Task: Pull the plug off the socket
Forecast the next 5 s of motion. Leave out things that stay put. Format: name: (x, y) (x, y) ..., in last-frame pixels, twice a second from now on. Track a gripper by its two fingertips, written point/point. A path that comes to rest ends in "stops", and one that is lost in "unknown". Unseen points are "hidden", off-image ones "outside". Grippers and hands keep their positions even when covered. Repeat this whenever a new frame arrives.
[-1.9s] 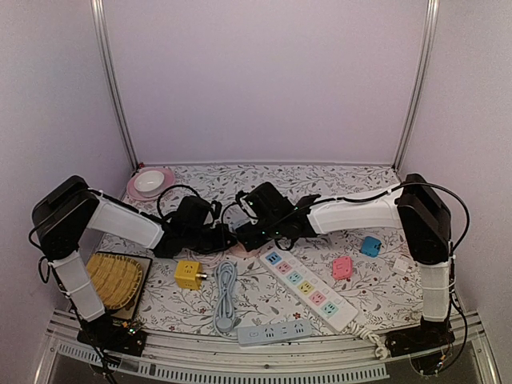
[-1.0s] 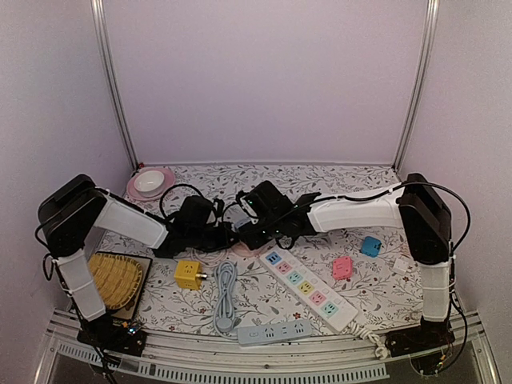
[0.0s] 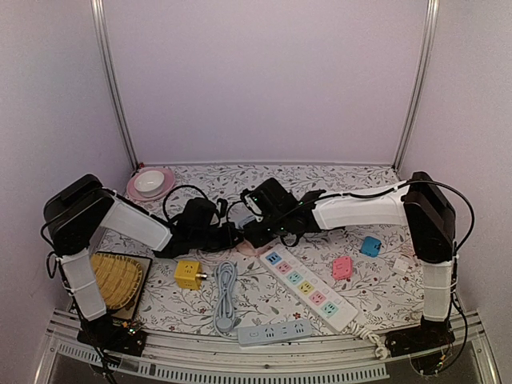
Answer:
round pink socket: (252, 241) (254, 241) (254, 241) (254, 242) (253, 242) (253, 242) (253, 241) (252, 239) (244, 239) stops
pink cube adapter: hidden hidden hidden hidden (286, 226) (290, 234) (305, 241) stops
robot's left gripper: (242, 241)/(242, 241) (243, 241)/(243, 241) (245, 240)/(245, 240) (243, 242)/(243, 242) (232, 253)/(237, 253) (234, 224)/(252, 229) (241, 223)/(258, 231) (242, 228)/(250, 231) (232, 229)/(241, 232) stops
robot's right gripper: (246, 236)/(263, 226) (247, 237)/(264, 228) (241, 232)/(259, 221) (267, 213)/(285, 207) (277, 217)/(295, 215) (277, 221)/(300, 218) (287, 220)/(311, 218) (279, 228)/(303, 224) (251, 233)/(275, 228) (245, 237)/(268, 233) (242, 233)/(265, 230)

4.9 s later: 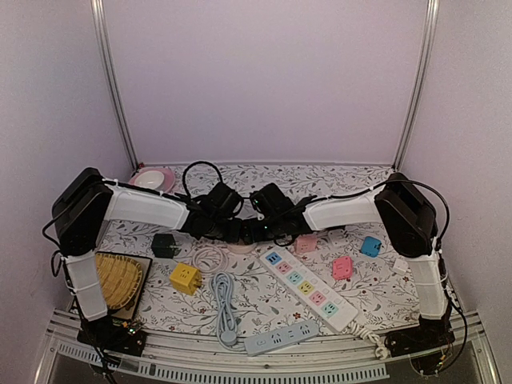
robot's left gripper: (230, 231)/(238, 233) (228, 229)/(237, 230) (226, 230)/(235, 232) (229, 226)/(237, 227) (227, 227)/(235, 229) (222, 226)/(230, 228) (228, 219)/(236, 222) (219, 206)/(227, 206) (204, 221)/(212, 220) (199, 224)/(217, 221) (187, 208)/(209, 204)
robot's right gripper: (242, 235)/(265, 231) (241, 232)/(264, 229) (242, 230)/(265, 228) (247, 227)/(270, 225) (246, 228)/(269, 226) (246, 228)/(269, 226) (246, 228)/(269, 226) (247, 228)/(270, 226) (259, 229)/(283, 226) (283, 224)/(308, 221) (323, 222)/(348, 222)

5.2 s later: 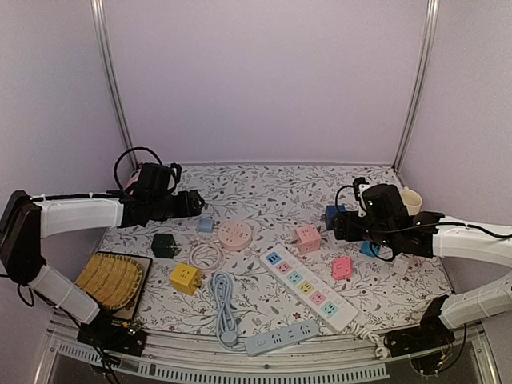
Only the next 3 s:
robot's left gripper: (180, 206)/(204, 203) (160, 202)/(186, 200) (140, 200)/(170, 195) (126, 202)/(156, 197) (114, 198)/(144, 193) (104, 207)/(132, 203) (111, 200)/(140, 198)
robot's right gripper: (332, 220)/(357, 220) (371, 206)/(396, 208) (401, 206)/(424, 211) (395, 195)/(424, 199) (391, 196)/(419, 198) stops

